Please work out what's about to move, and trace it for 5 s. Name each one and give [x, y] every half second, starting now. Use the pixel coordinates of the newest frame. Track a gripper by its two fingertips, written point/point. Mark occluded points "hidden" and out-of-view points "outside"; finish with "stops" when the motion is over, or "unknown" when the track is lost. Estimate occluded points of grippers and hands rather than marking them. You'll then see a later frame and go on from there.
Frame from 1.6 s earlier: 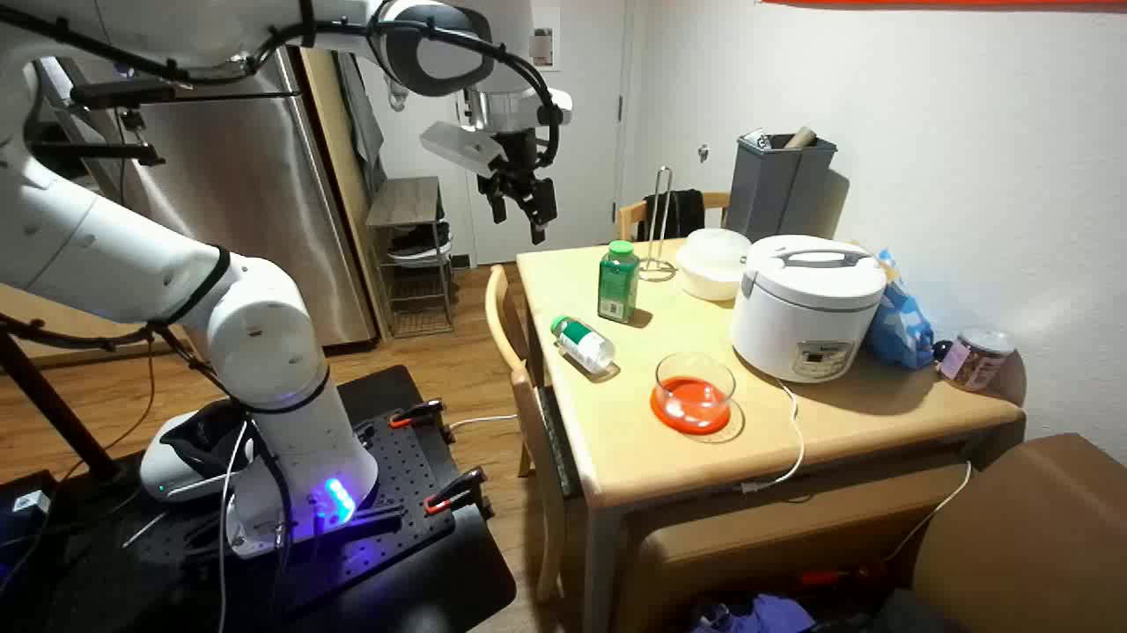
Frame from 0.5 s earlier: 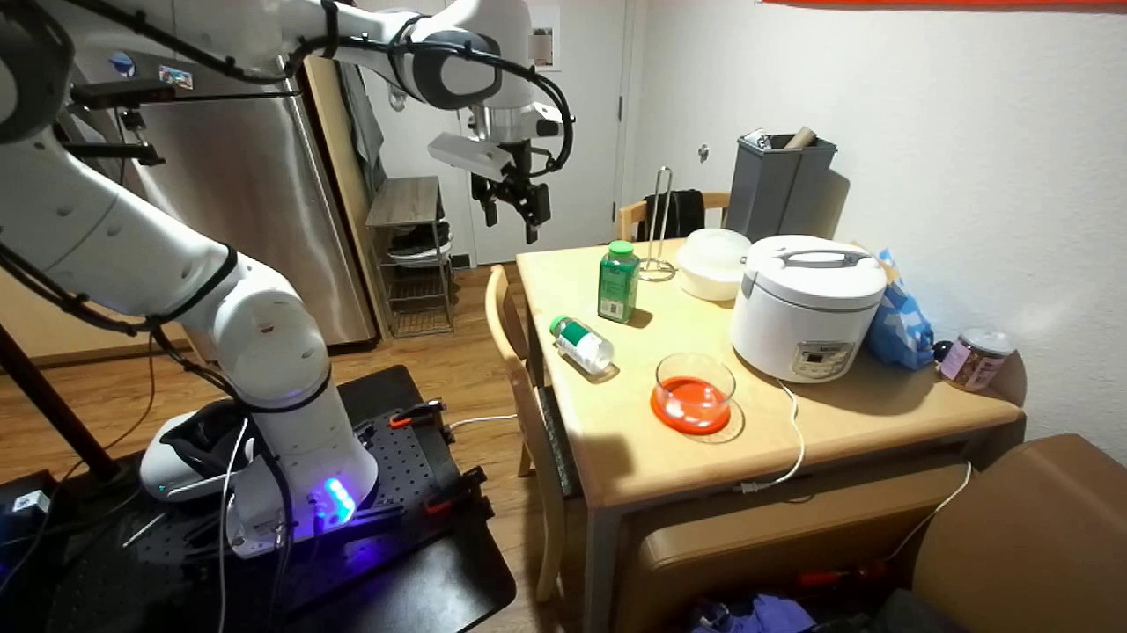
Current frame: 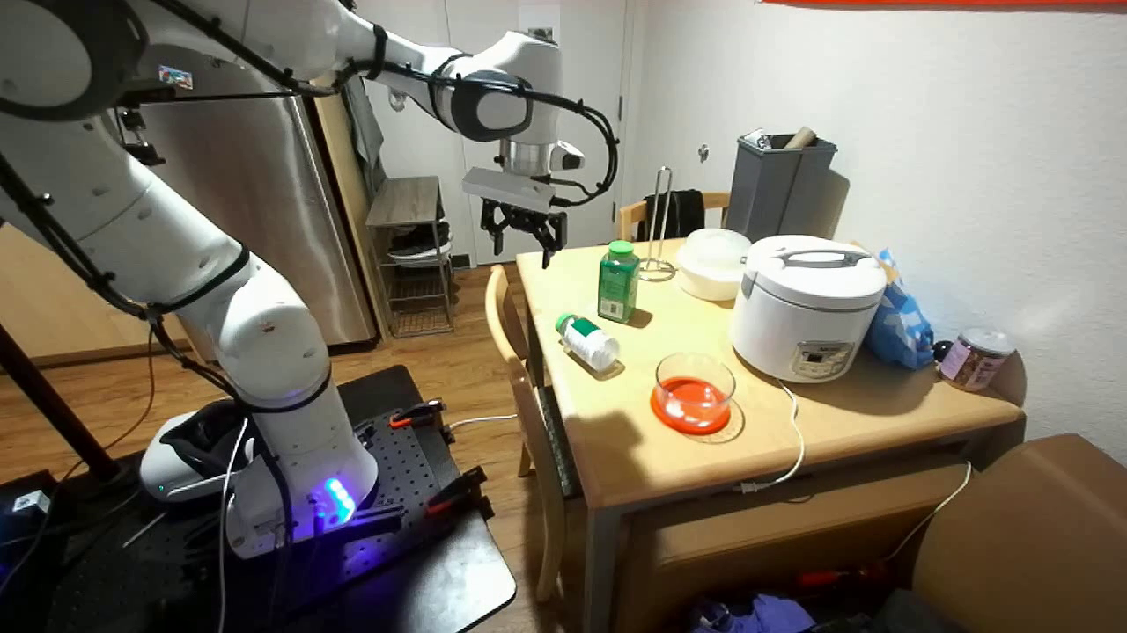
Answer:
gripper: [545, 265]/[501, 253] [541, 272]/[494, 263] [540, 272]/[493, 263] [544, 262]/[498, 260] [558, 269]/[515, 268] [595, 269]/[553, 263] [605, 266]/[566, 257] [611, 285]/[581, 267] [597, 289]/[577, 267] [597, 303]/[587, 277] [580, 319]/[584, 294]

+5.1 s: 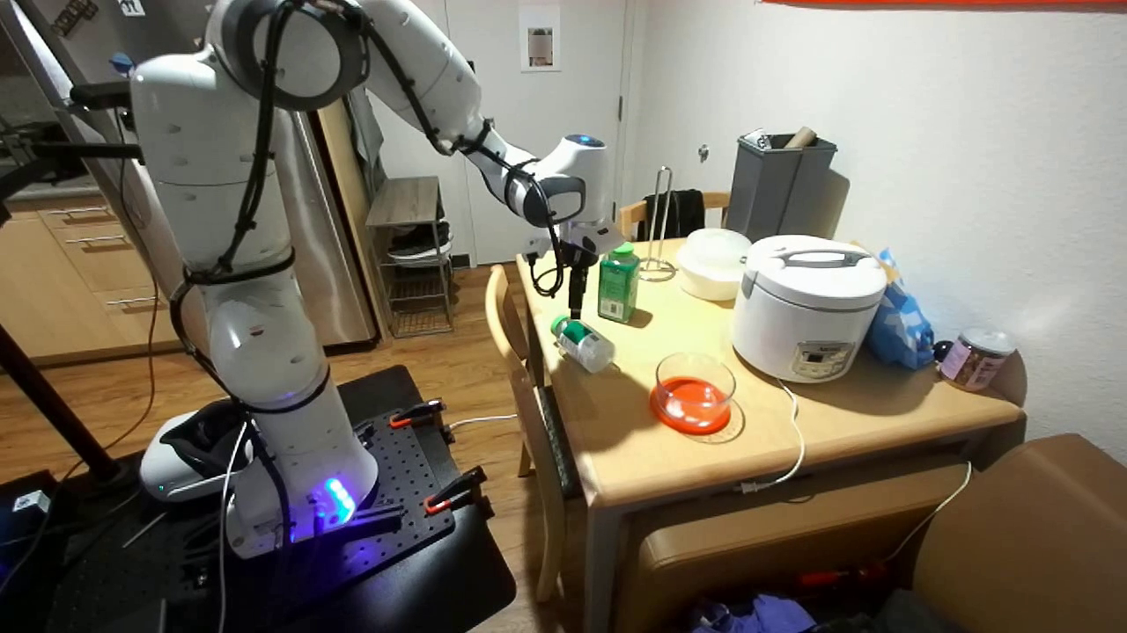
clear bottle with green cap and label: [583, 345] [585, 344] [586, 343] [586, 343] [587, 341] [589, 335] [589, 320] [588, 311] stops
gripper: [578, 318]/[581, 293] [576, 320]/[585, 296] [563, 324]/[587, 306] [566, 342]/[595, 328] [572, 349]/[596, 335] [577, 340]/[601, 327] [572, 331]/[598, 317] [578, 306]/[605, 290] [574, 330]/[601, 315] stops

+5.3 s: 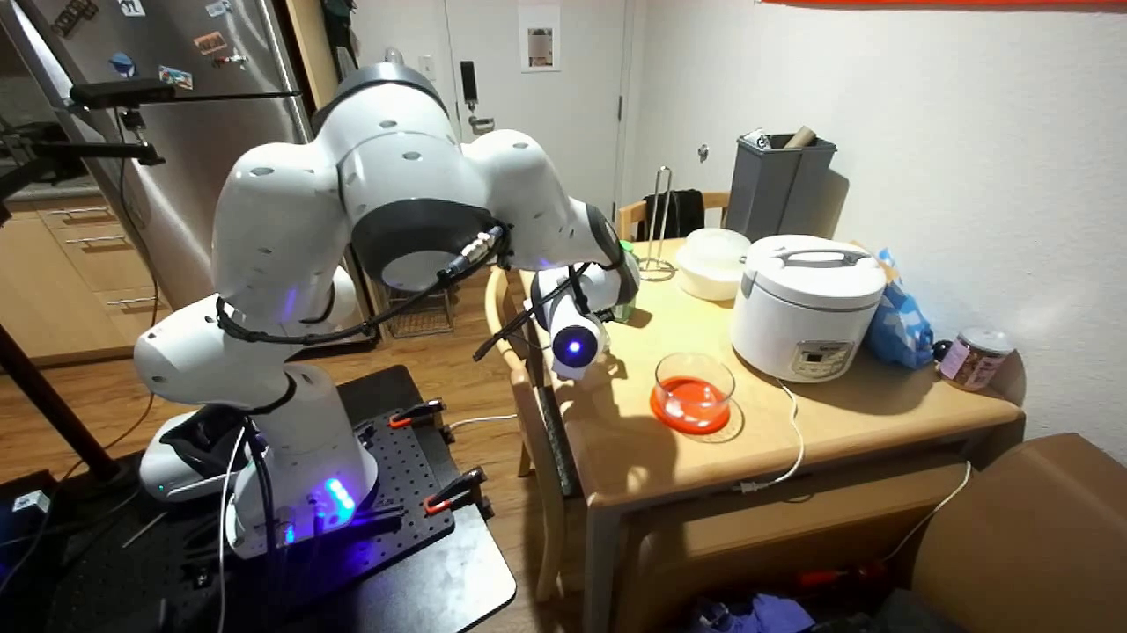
gripper: [568, 333]/[596, 319] [566, 315]/[594, 299] [567, 309]/[594, 291] [561, 299]/[587, 280] [563, 292]/[590, 275] [566, 302]/[594, 287] [566, 309]/[594, 295] stops

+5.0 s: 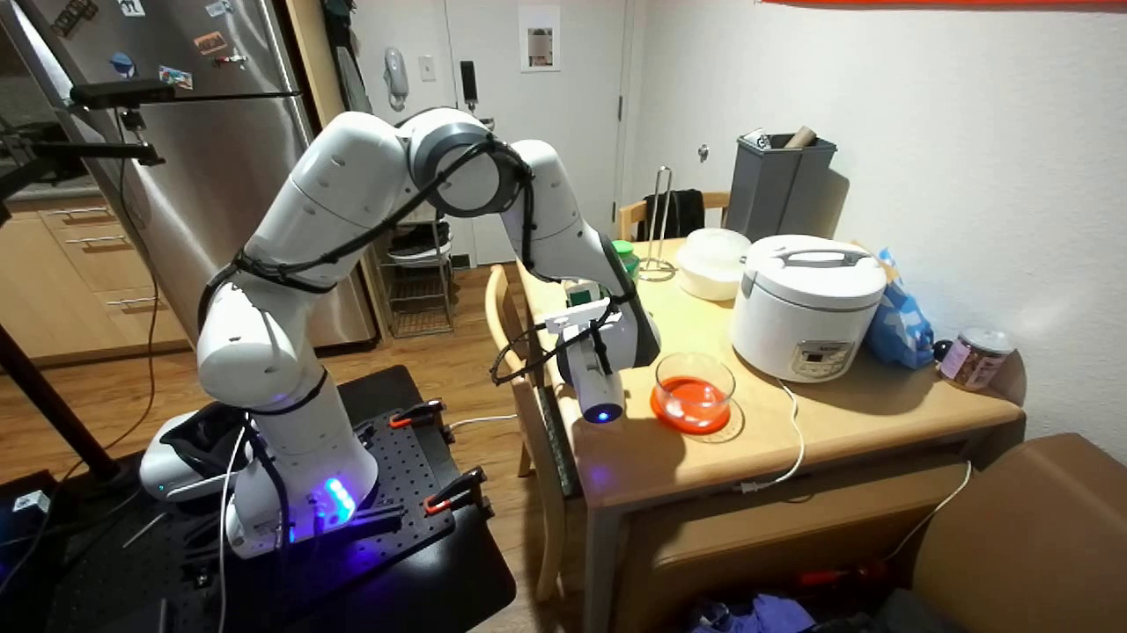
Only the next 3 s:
gripper: [569, 306]/[598, 298] [569, 306]/[599, 298] [569, 309]/[604, 300] [572, 311]/[607, 303] [581, 313]/[617, 303] [583, 301]/[618, 286] [577, 291]/[611, 272]

